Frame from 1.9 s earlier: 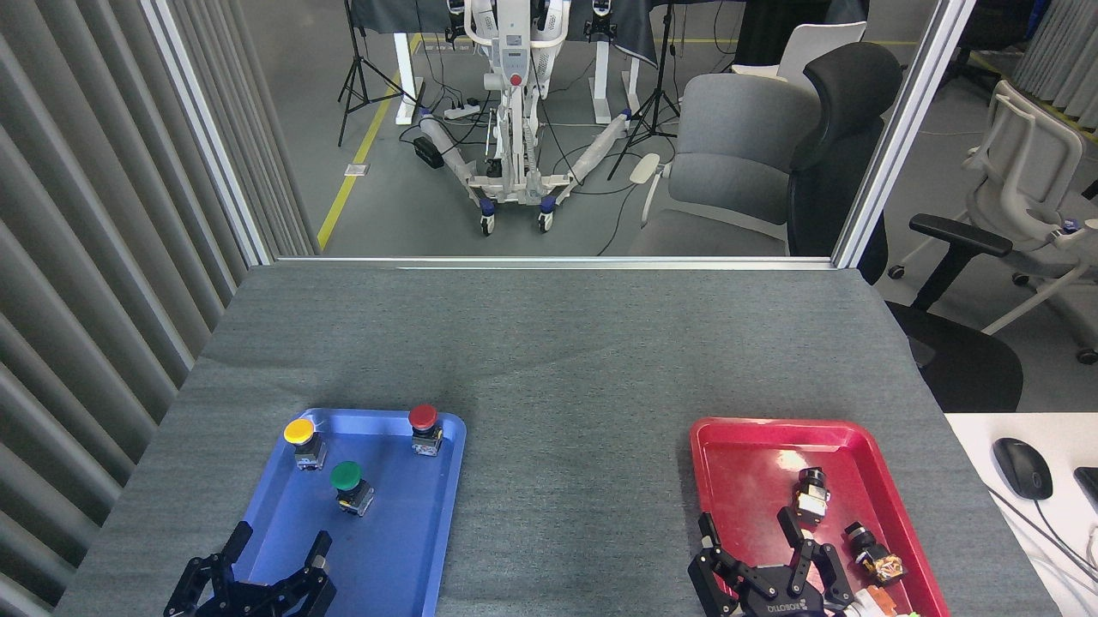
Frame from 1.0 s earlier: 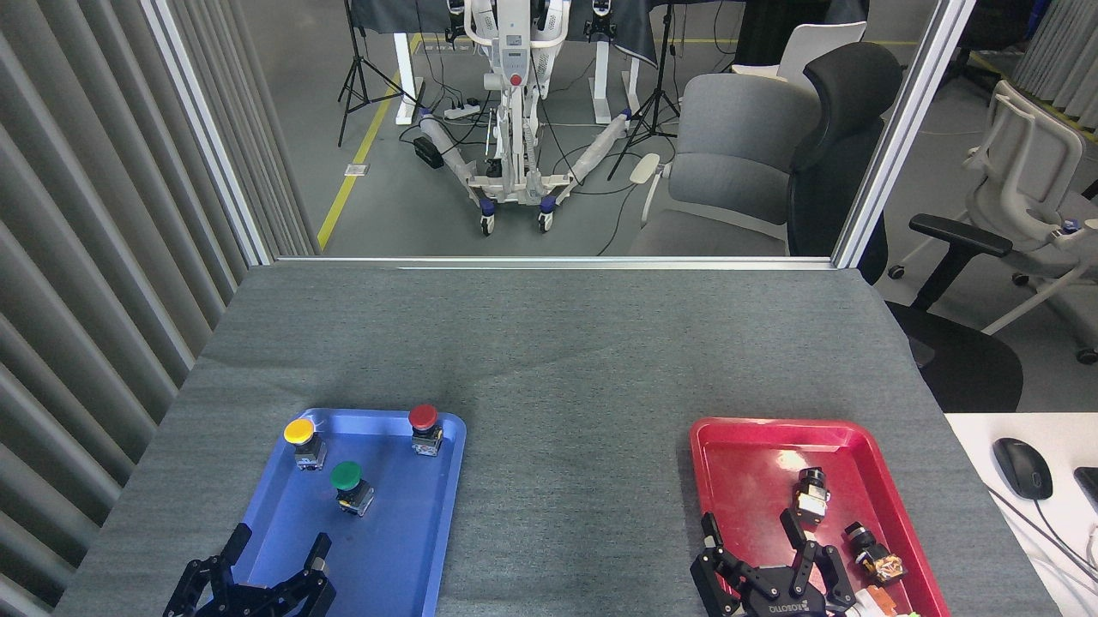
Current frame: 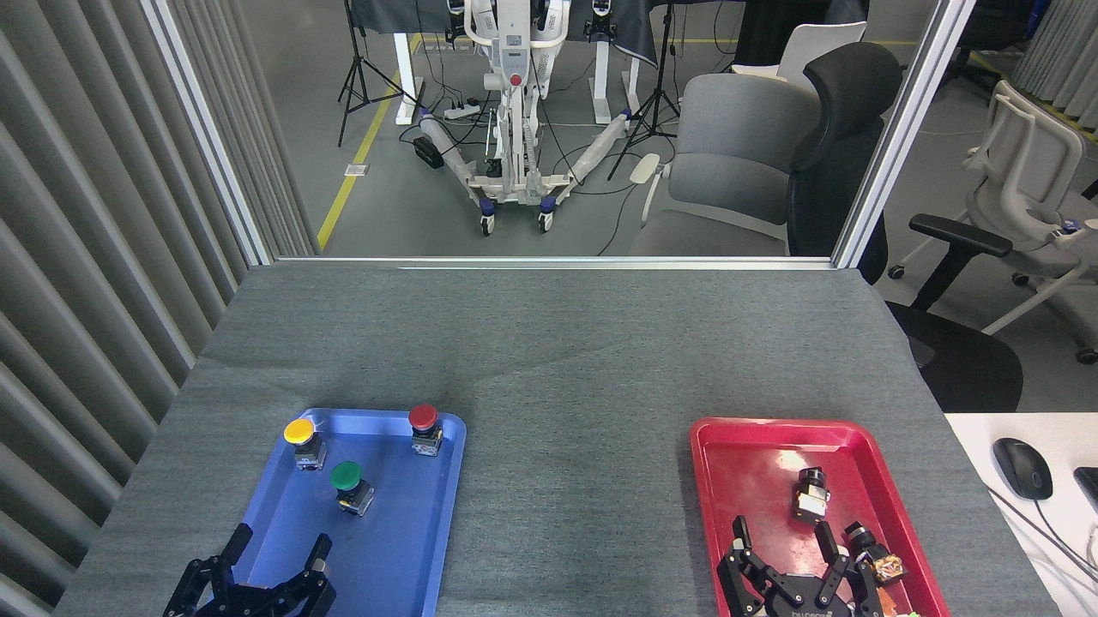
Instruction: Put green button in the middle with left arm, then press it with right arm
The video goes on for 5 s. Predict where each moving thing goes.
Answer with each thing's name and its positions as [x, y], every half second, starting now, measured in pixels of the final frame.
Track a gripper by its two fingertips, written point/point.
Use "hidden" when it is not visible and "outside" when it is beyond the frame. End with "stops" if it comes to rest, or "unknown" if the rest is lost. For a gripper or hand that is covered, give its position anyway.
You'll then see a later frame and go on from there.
robot's left gripper: [247, 521]/[320, 529] [247, 523]/[320, 531] [247, 525]/[319, 533] [247, 525]/[320, 533] [248, 522]/[321, 531] [250, 522]/[321, 529] [252, 522]/[322, 530] [252, 522]/[322, 529] [261, 519]/[329, 527] [338, 498]/[398, 510] [314, 492]/[376, 496]
robot's right gripper: [817, 525]/[741, 521] [827, 525]/[750, 522] [831, 523]/[754, 519] [839, 518]/[762, 514] [830, 521]/[755, 520] [811, 499]/[739, 499] [795, 497]/[723, 497] [794, 495]/[721, 496] [801, 494]/[729, 494] [819, 486]/[747, 487] [841, 505]/[762, 509]

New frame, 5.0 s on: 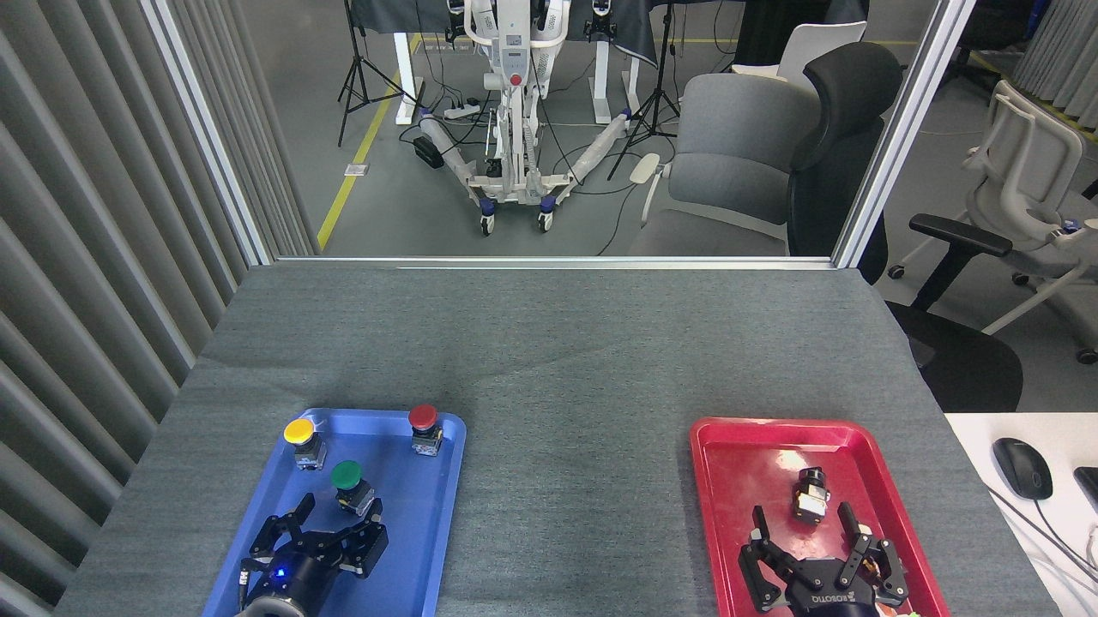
green push button: [352, 488] [348, 485] [409, 489] [572, 503] [617, 521] [624, 530] stops
robot's left gripper: [312, 492]/[373, 495] [337, 474]/[344, 475] [391, 463]/[391, 463] [609, 491]/[609, 491] [615, 512]/[635, 531] [606, 487]/[658, 533] [437, 484]/[503, 510] [300, 533]/[376, 537] [259, 542]/[335, 534] stops
robot's right gripper: [837, 506]/[758, 511] [828, 510]/[748, 518] [834, 507]/[753, 513] [831, 506]/[750, 512] [812, 507]/[733, 511] [808, 495]/[728, 496] [753, 482]/[734, 483] [650, 474]/[650, 474] [632, 514]/[632, 514] [673, 502]/[607, 515] [720, 472]/[645, 477]

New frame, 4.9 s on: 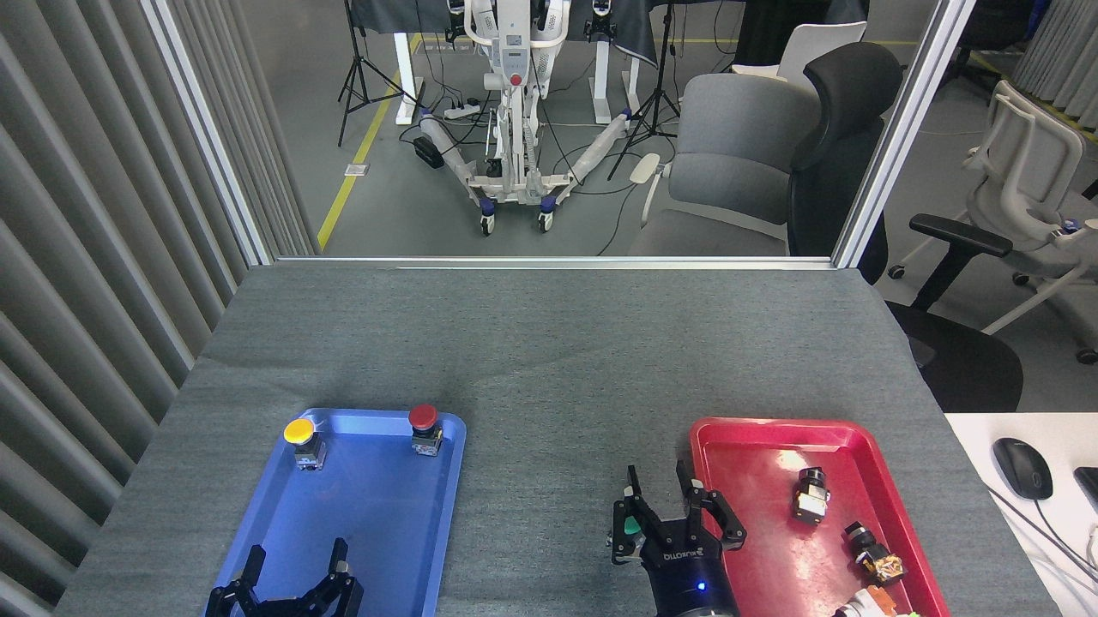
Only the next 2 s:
robot's right gripper: [699, 471]/[626, 479] [794, 502]/[716, 500] [806, 512]/[727, 511] stops

